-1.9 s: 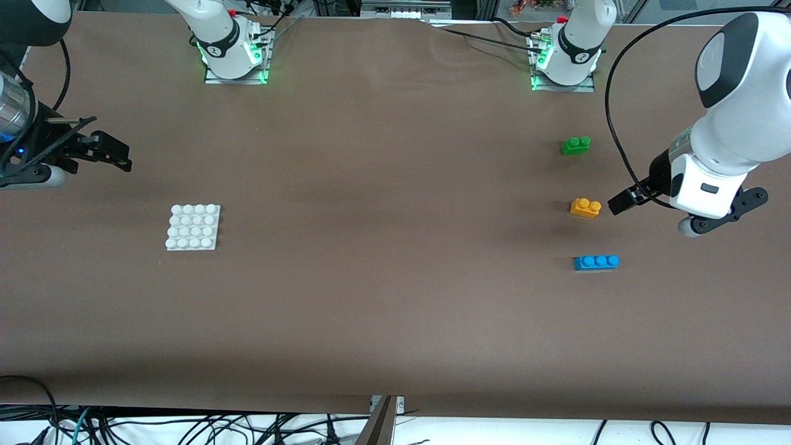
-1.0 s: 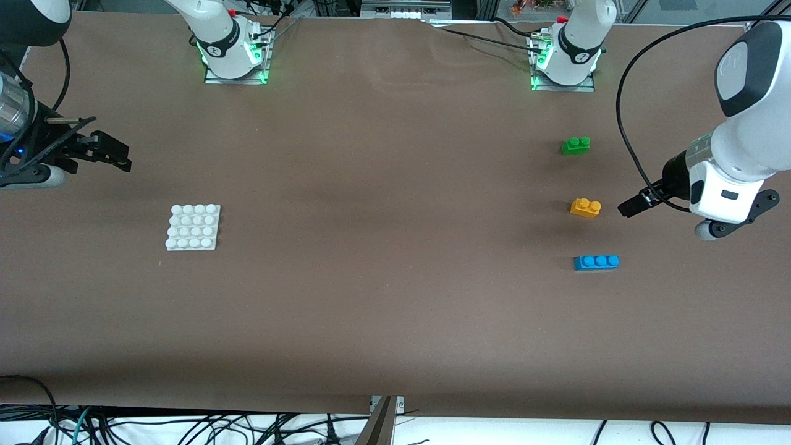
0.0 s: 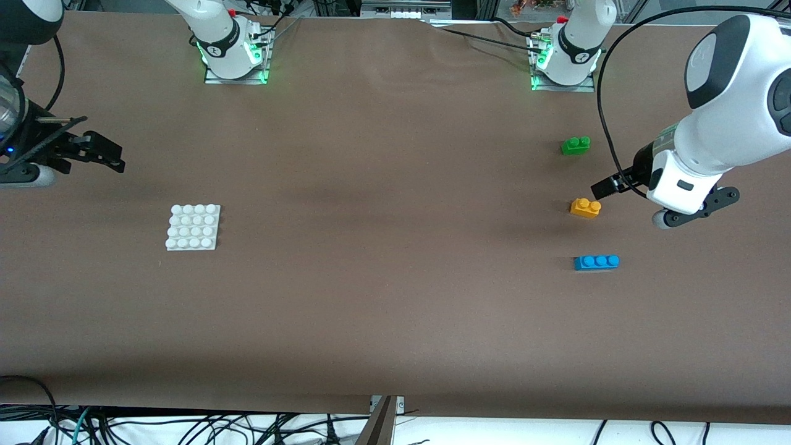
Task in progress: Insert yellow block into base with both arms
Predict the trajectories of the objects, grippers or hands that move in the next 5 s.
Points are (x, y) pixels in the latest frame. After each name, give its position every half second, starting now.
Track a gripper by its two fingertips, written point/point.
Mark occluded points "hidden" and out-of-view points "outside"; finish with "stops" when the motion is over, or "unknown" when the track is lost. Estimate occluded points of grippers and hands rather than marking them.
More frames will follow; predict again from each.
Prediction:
robot's left gripper: (596, 193)/(636, 178) (600, 190)/(643, 181) (609, 184)/(650, 178) (601, 187)/(638, 185) (577, 170)/(612, 174) (572, 182)/(604, 191) (573, 189)/(603, 199) (572, 196)/(602, 206) (573, 201)/(602, 211) stops
robot's right gripper: (70, 169)/(119, 169) (63, 177)/(112, 177) (69, 181)/(117, 181) (92, 199)/(135, 199) (121, 218)/(160, 219) (152, 228)/(186, 229) (159, 229)/(192, 230) (161, 228)/(193, 230) (166, 226)/(198, 228) stops

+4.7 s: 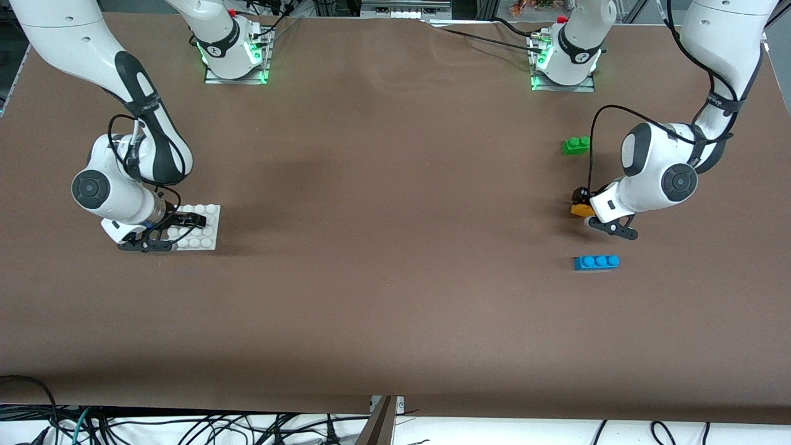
yellow block: (586, 208) (602, 212) (618, 217) (606, 218) (557, 210) (508, 202) (472, 196) (462, 198) (468, 206) (463, 206) (452, 205)
white studded base: (193, 227) (197, 228) (202, 229) (243, 230) (285, 230) (327, 231) (361, 230) (379, 226) (386, 224) stops
robot's left gripper: (576, 202)/(597, 209) (580, 199)/(601, 205) (608, 212)/(633, 212) (594, 214)/(620, 211) (539, 201)/(566, 197) (484, 186)/(511, 182) (456, 192)/(482, 189) (447, 189)/(474, 187) (455, 200)/(482, 199) stops
robot's right gripper: (168, 224)/(200, 225) (169, 223)/(200, 224) (172, 224)/(204, 225) (217, 226)/(249, 227) (271, 223)/(303, 222) (310, 228)/(341, 228) (343, 224)/(374, 223) (360, 218)/(391, 217) (365, 219)/(396, 216) (367, 220)/(399, 215) (343, 235)/(377, 230)

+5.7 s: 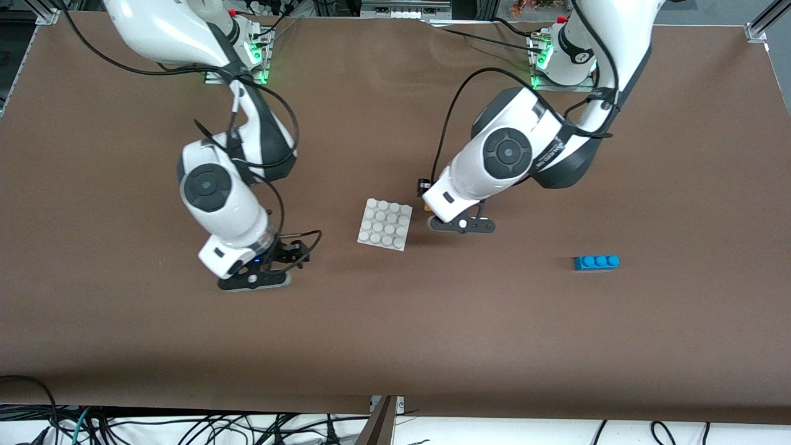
yellow block: (436, 203) (404, 205) (391, 209) (388, 212) stops
robot's left gripper: (423, 196)/(450, 198) (387, 198)/(412, 201) (375, 204)/(399, 205) (375, 210)/(398, 213) (377, 211)/(400, 215) (376, 210)/(399, 214) (374, 206)/(396, 211) (375, 206)/(397, 211) (370, 207)/(402, 212) stops
robot's right gripper: (258, 269)/(296, 265) (172, 265)/(217, 263) (122, 225)/(169, 226) (96, 204)/(147, 198) (97, 192)/(147, 187) (81, 184)/(132, 180) stops

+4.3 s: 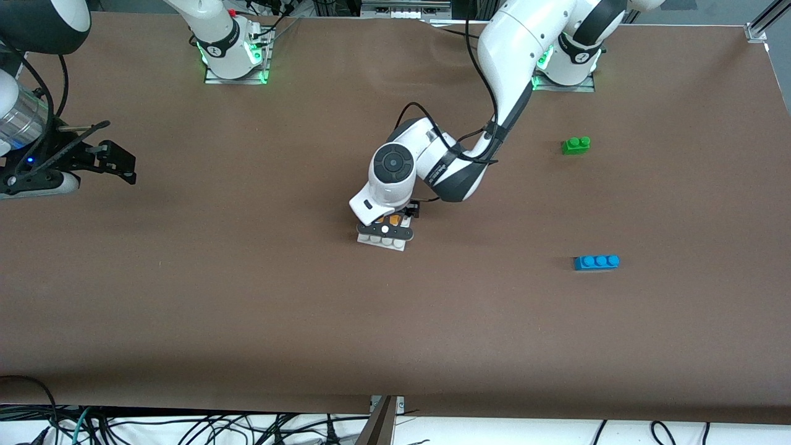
robot's left gripper: (370, 211)/(403, 215) (369, 208)/(404, 213) (386, 199)/(424, 202) (422, 211)/(463, 209) (436, 216)/(477, 212) (435, 216)/(477, 212) (410, 209)/(448, 205) (387, 218)/(422, 213) (380, 210)/(411, 207) (392, 211)/(402, 210) (394, 210)/(399, 210)

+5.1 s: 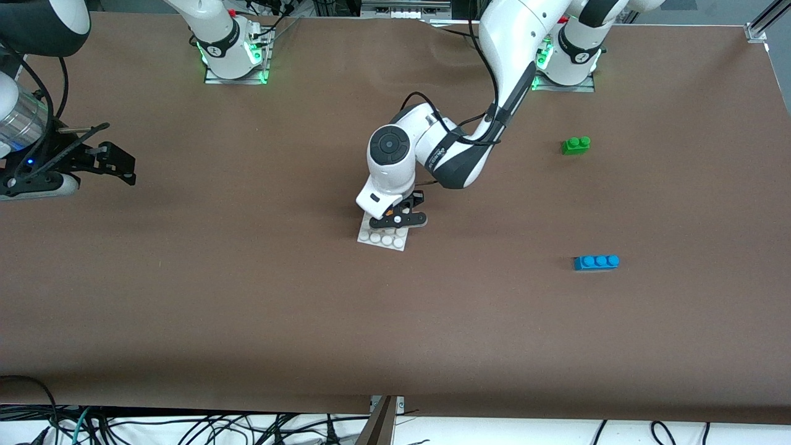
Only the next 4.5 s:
robot's left gripper: (393, 210)/(399, 209) (393, 210)/(398, 209) (396, 216)/(402, 216) (394, 216)/(399, 215) (391, 214)/(395, 214) (411, 222)/(431, 217) (473, 206)/(516, 194) (613, 210)/(652, 189) (667, 210)/(705, 193) (654, 202)/(691, 187)

